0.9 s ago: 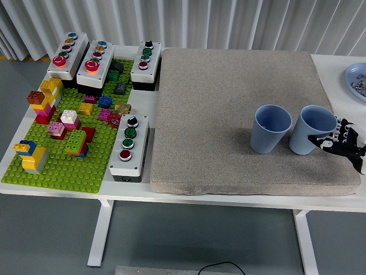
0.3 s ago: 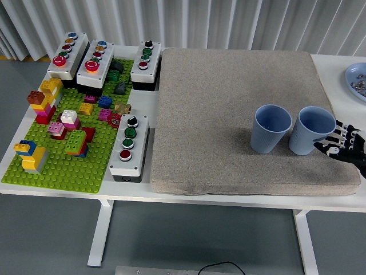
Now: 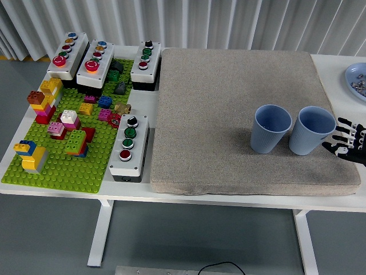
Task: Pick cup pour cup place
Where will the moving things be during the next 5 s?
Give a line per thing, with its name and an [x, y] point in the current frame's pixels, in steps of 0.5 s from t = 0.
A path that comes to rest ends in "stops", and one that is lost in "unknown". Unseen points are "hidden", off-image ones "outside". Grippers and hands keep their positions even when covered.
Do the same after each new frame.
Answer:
robot's right hand: [332, 131] outside outside outside outside outside outside outside outside outside outside

